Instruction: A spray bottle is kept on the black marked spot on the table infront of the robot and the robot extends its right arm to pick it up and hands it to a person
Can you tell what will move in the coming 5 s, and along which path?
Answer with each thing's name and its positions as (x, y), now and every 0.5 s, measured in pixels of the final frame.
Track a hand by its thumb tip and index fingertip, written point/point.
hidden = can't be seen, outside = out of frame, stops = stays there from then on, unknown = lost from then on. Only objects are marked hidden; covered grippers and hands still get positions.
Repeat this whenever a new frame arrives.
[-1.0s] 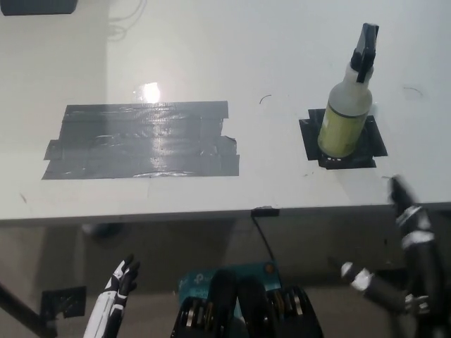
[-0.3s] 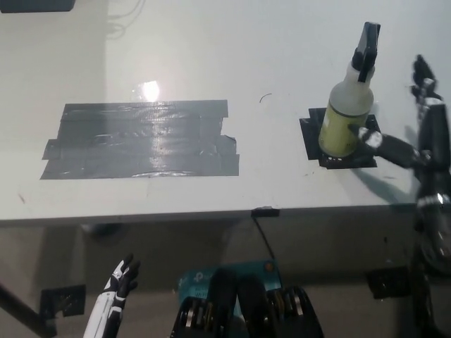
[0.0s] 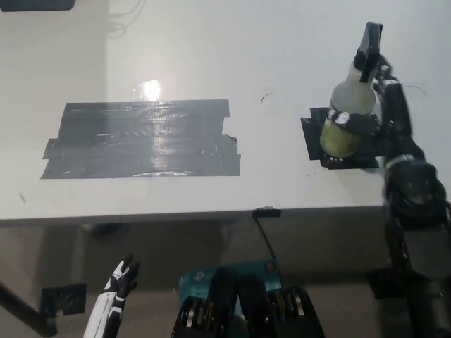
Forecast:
spray bottle with green label: (351, 101) (337, 94) (346, 85) (342, 72) (298, 64) (251, 91) (234, 79) hidden hidden hidden hidden
left robot hand: (131, 256)/(138, 263) (130, 254)/(138, 262) (130, 251)/(138, 258) (132, 246)/(139, 253) (133, 246)/(141, 254) (135, 246)/(142, 254) (135, 244)/(141, 252) (137, 246)/(144, 254) (137, 246)/(144, 254) (135, 246)/(142, 253) (135, 243)/(141, 250)
right robot hand: (328, 113)/(381, 56) (313, 127)/(352, 76) (321, 118)/(359, 94) (309, 100)/(354, 87) (265, 94)/(311, 76) (224, 121)/(263, 104) (208, 104)/(247, 92) (206, 114)/(236, 62) (278, 157)/(319, 77) (315, 276)/(355, 195) (312, 302)/(345, 233)
human hand: outside outside outside outside outside (210, 8)/(248, 34) (229, 4)/(252, 37) outside outside outside outside

